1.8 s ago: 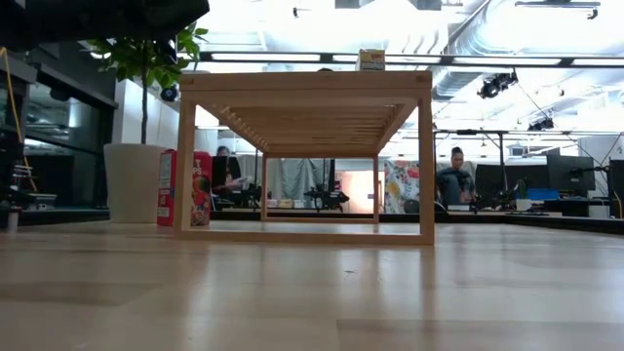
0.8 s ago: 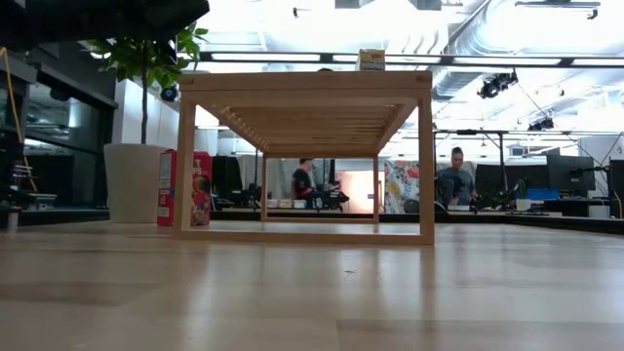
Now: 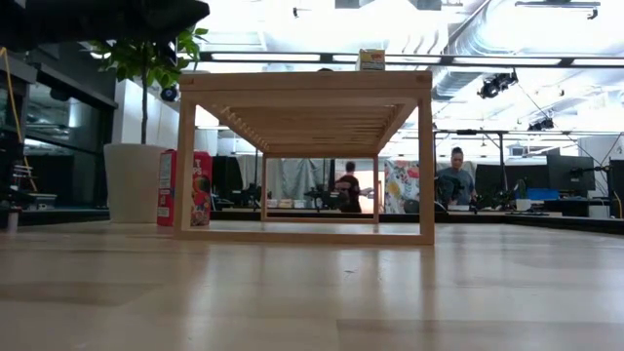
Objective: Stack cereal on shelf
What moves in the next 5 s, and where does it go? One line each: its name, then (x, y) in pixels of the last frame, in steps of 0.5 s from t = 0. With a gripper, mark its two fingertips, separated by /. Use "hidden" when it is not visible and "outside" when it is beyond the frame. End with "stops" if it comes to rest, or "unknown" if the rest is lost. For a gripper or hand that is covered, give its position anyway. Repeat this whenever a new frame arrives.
red Froot Loops cereal box: hidden hidden hidden hidden hidden hidden hidden hidden (354, 29) (381, 30) (401, 34)
robot's right gripper: outside outside outside outside outside outside outside outside (360, 11)/(372, 22) (416, 3)/(426, 15) (412, 21)/(423, 31)

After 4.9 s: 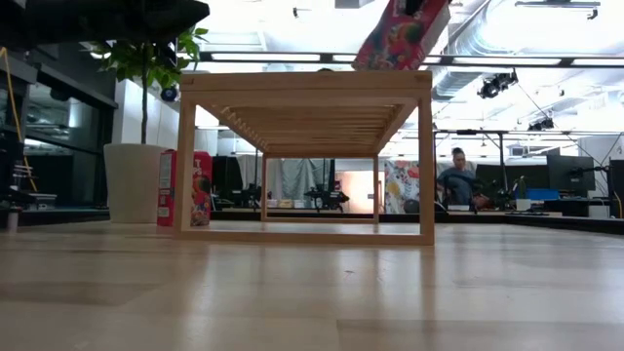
red Froot Loops cereal box: (403, 31) (392, 45) (386, 50) (387, 52) (396, 49) (388, 41) (430, 24) (473, 8) (622, 78) (508, 83) (494, 50)
robot's right gripper: (412, 17)/(422, 28) (399, 27)/(412, 37) (397, 37)/(410, 47) (385, 35)/(397, 45) (410, 36)/(420, 46) (387, 24)/(396, 37) outside/(435, 12) outside outside (513, 51)/(521, 65) (481, 20)/(489, 41)

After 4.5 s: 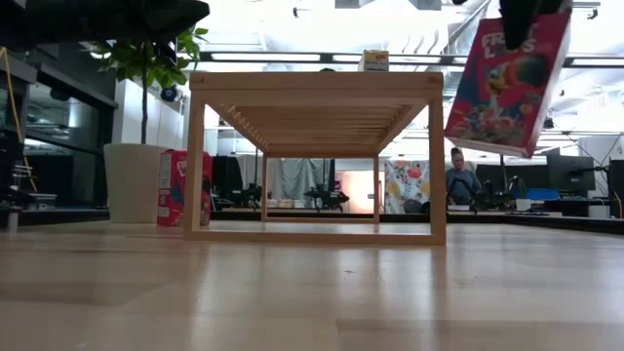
red Froot Loops cereal box: (508, 83) (494, 50) (446, 9) (397, 28) (385, 39) (379, 43) (375, 47) (377, 51) (378, 56) stops
wooden slatted shelf: (317, 157) (303, 157) stops
robot's right gripper: (513, 51)/(521, 65) (481, 20)/(489, 41) outside (399, 8)/(412, 24) (389, 20)/(402, 34) (381, 21)/(393, 36) (378, 26)/(391, 40) (378, 32)/(393, 46) (370, 32)/(388, 47) (351, 20)/(366, 36) outside/(380, 7)

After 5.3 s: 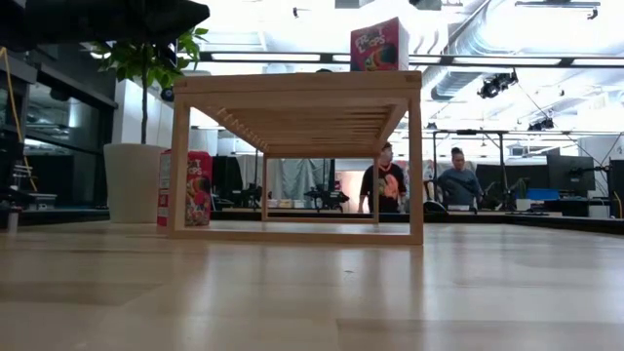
robot's left gripper: outside (211, 1)/(211, 1) outside outside outside outside outside (204, 3)/(204, 3) (184, 92)/(190, 90) (173, 124)/(189, 123) (171, 142)/(187, 142)
robot's right gripper: outside/(412, 5) (463, 55)/(465, 55) (423, 108)/(423, 108) (392, 96)/(392, 96) (392, 88)/(392, 88) (393, 83)/(393, 83) (389, 77)/(389, 77) (423, 59)/(423, 59) (449, 85)/(449, 85) (446, 90)/(446, 90) (443, 86)/(443, 86)

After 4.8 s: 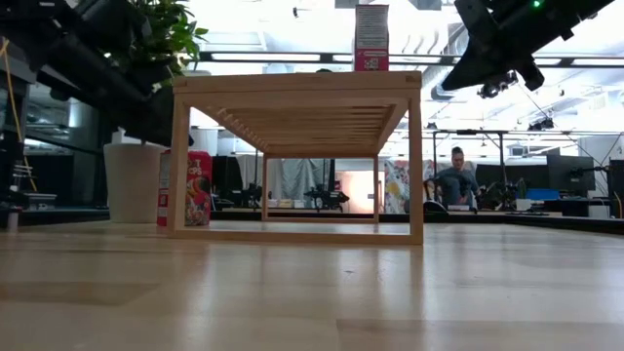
red Froot Loops cereal box: (184, 188) (184, 188) (184, 188) (185, 186) (185, 179) (182, 153) (198, 105) (229, 53) (264, 42) (299, 31) (309, 44)
robot's left gripper: (173, 137)/(189, 136) (172, 149)/(188, 149) (174, 160)/(190, 161) (177, 162)/(190, 162) (177, 157)/(186, 157) (173, 135)/(180, 131) (190, 68)/(197, 62) (230, 18)/(237, 13) outside (298, 4)/outside (308, 23)/(312, 14)

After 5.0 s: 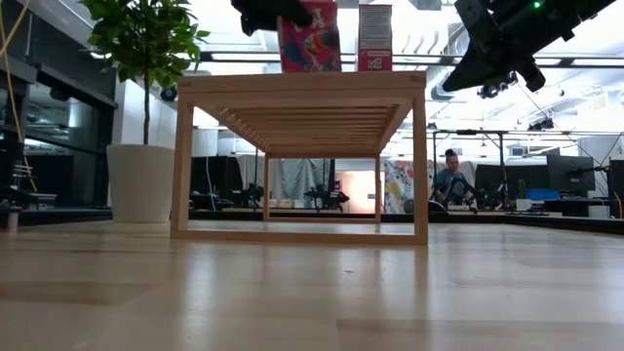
red Froot Loops cereal box: (309, 44) (316, 50) (316, 50) (316, 50) (316, 50) (316, 50) (317, 49) (320, 46) (323, 43) stops
robot's left gripper: (308, 23)/(312, 14) (316, 22)/(320, 11) (314, 14)/(319, 0) (266, 7)/outside (261, 64)/(261, 64) (283, 80)/(283, 80) (289, 76)/(289, 76) (300, 72)/(300, 72) (303, 62)/(303, 62) (306, 54)/(306, 54) (307, 52)/(307, 52)

